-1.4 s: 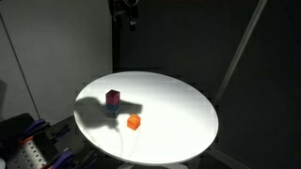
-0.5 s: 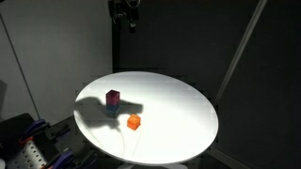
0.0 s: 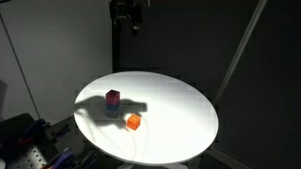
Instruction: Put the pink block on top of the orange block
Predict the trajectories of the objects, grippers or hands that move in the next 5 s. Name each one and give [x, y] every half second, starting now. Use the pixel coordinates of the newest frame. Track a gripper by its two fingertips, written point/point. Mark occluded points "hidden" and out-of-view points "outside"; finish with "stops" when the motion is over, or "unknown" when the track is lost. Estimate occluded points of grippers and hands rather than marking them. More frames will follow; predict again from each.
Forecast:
gripper: [134, 36]/[120, 32] [136, 44]/[122, 40] [134, 55]/[121, 50] [133, 64]/[119, 59] [128, 73]/[115, 68] [123, 80]/[110, 75] [120, 87]/[105, 82] [118, 91]/[104, 86] [118, 93]/[105, 88] [120, 94]/[107, 89] [122, 94]/[109, 90]

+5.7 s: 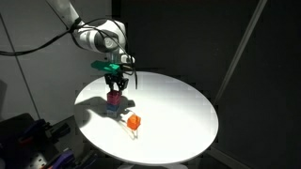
pink block: [114, 98] [116, 95] [118, 89] [124, 84] [130, 83] [132, 87] [132, 90] [132, 91] [132, 92] [133, 95] [134, 101]
gripper: [120, 95]/[113, 93] [121, 93]/[114, 90] [124, 86]/[116, 84] [131, 81]/[123, 79] [136, 81]/[129, 78] [139, 86]/[131, 83] [139, 89]/[132, 86] [139, 89]/[131, 86] [139, 90]/[131, 87] [140, 92]/[132, 89] [140, 99]/[133, 96]

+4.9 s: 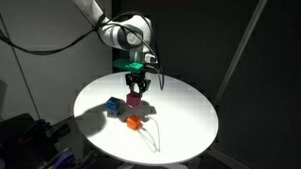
pink block: [134, 99] [134, 105] [134, 110] [134, 111] [135, 113] stops
gripper: [140, 97]/[132, 94] [140, 103]/[132, 100] [141, 107]/[133, 104] [142, 109]/[134, 105] [141, 111]/[134, 107] [141, 112]/[134, 108] [141, 112]/[134, 109] [144, 112]/[131, 106] [144, 111]/[131, 105] [145, 102]/[132, 97] [142, 92]/[129, 87]

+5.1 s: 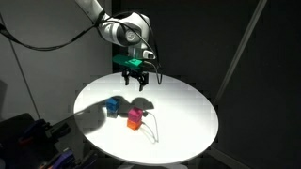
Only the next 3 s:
gripper: [141, 91]/[128, 85] [132, 89]/[118, 83] [123, 87]/[108, 81] [119, 85]/[105, 78] [118, 81]/[104, 74] [119, 78]/[105, 71] [118, 76]/[104, 70]

